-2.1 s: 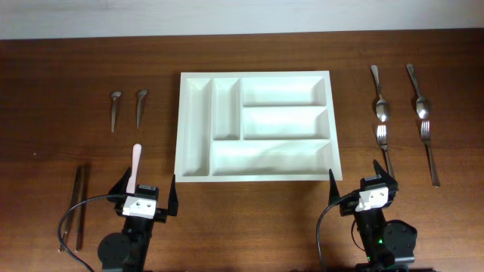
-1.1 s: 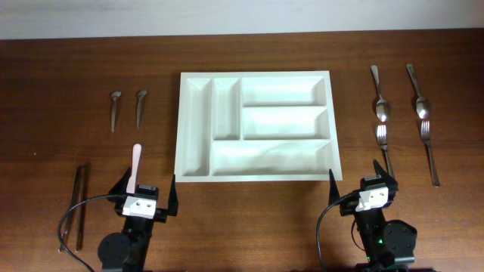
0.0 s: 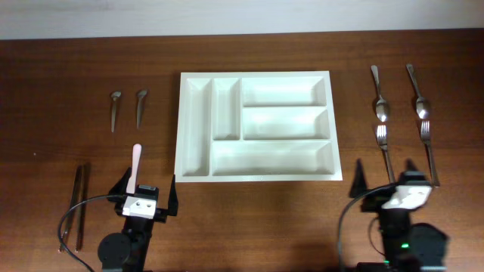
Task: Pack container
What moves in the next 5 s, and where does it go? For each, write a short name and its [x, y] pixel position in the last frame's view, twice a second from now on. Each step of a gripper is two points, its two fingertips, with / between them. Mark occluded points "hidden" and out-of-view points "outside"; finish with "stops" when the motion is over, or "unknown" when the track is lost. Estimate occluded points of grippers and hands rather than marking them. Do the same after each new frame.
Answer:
robot's right gripper: [360, 159]/[406, 160] [391, 112]/[436, 110] [390, 82]/[427, 82] [383, 116]/[418, 119] [389, 127]/[427, 130] [374, 150]/[408, 152] [368, 159]/[401, 161] [371, 156]/[404, 156] [376, 157]/[402, 156] [385, 158]/[397, 157] [381, 158]/[393, 157]

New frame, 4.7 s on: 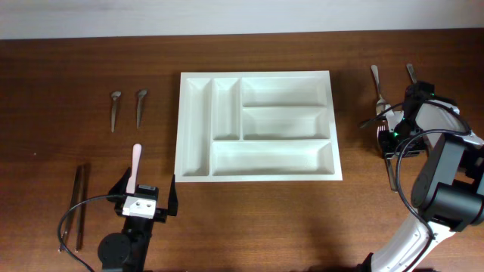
metal fork: [386, 156] [386, 156] [386, 157] [385, 158] [397, 130] [349, 102] [312, 104] [294, 120] [287, 127] stops
robot's right gripper: [385, 158]/[397, 157] [379, 157]/[391, 157] [381, 157]/[387, 157] [384, 158]/[384, 158] [394, 128]/[394, 128] [344, 103]/[344, 103] [311, 103]/[311, 103] [298, 110]/[298, 113] [300, 112]/[301, 123] [346, 78]/[380, 93] [417, 125]/[457, 123]

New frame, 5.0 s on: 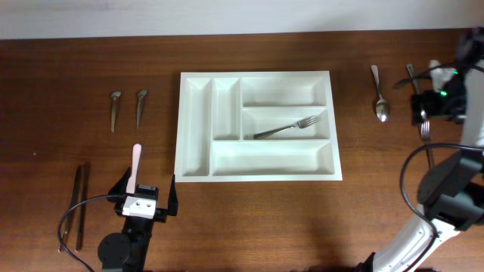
metal fork: [430, 152] [430, 152] [430, 152] [430, 152] [430, 152] [430, 152] [430, 152] [426, 145] [417, 129] [408, 113] [359, 103]
robot's right gripper: [417, 125]/[457, 123] [424, 139]/[460, 140] [414, 146]/[448, 147] [408, 152]/[440, 154] [414, 154]/[446, 156] [414, 153]/[446, 155] [412, 152]/[439, 153] [420, 151]/[428, 152] [425, 151]/[425, 151] [409, 131]/[409, 131] [356, 97]/[356, 98]

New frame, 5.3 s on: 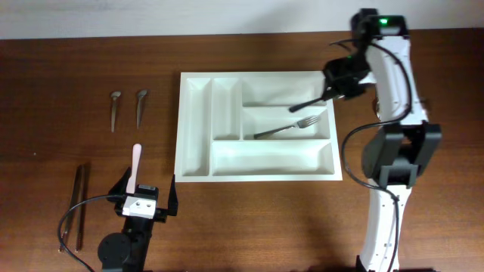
metal fork: [324, 98] [294, 111] [280, 122] stops
robot's right gripper: [321, 98]/[322, 99] [293, 104]/[293, 107] [329, 80]/[347, 106] [351, 89]/[388, 83] [377, 86]/[412, 83] [369, 78]/[403, 78] [365, 83]/[398, 82] [362, 91]/[393, 90] [362, 92]/[394, 91] [362, 95]/[393, 95] [373, 96]/[383, 95]

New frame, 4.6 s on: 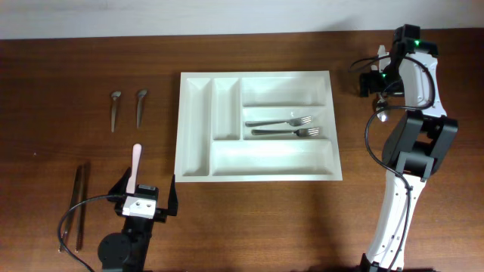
large metal spoon: [380, 95] [380, 95] [379, 95] [380, 92] [368, 76] [334, 64] [302, 68] [282, 75] [279, 92] stops
robot's right gripper: [363, 95]/[393, 95] [374, 96]/[382, 96] [378, 96]/[378, 96] [380, 93]/[380, 93] [379, 69]/[379, 69] [321, 63]/[321, 63] [298, 69]/[298, 69] [274, 76]/[274, 77] [282, 78]/[283, 81] [328, 50]/[350, 73] [408, 72]/[443, 78]

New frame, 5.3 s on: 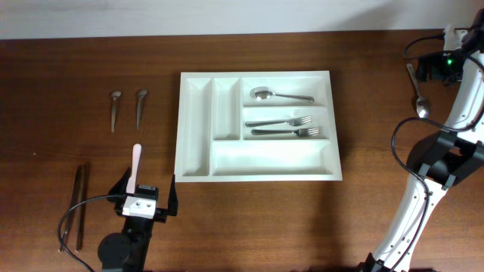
robot's right gripper: [416, 75]/[451, 75] [408, 85]/[441, 82] [406, 87]/[438, 84] [404, 88]/[436, 86] [402, 91]/[433, 89] [399, 94]/[430, 93] [399, 94]/[428, 93] [400, 95]/[429, 94] [404, 95]/[424, 95] [413, 94]/[416, 94] [416, 93]/[416, 93]

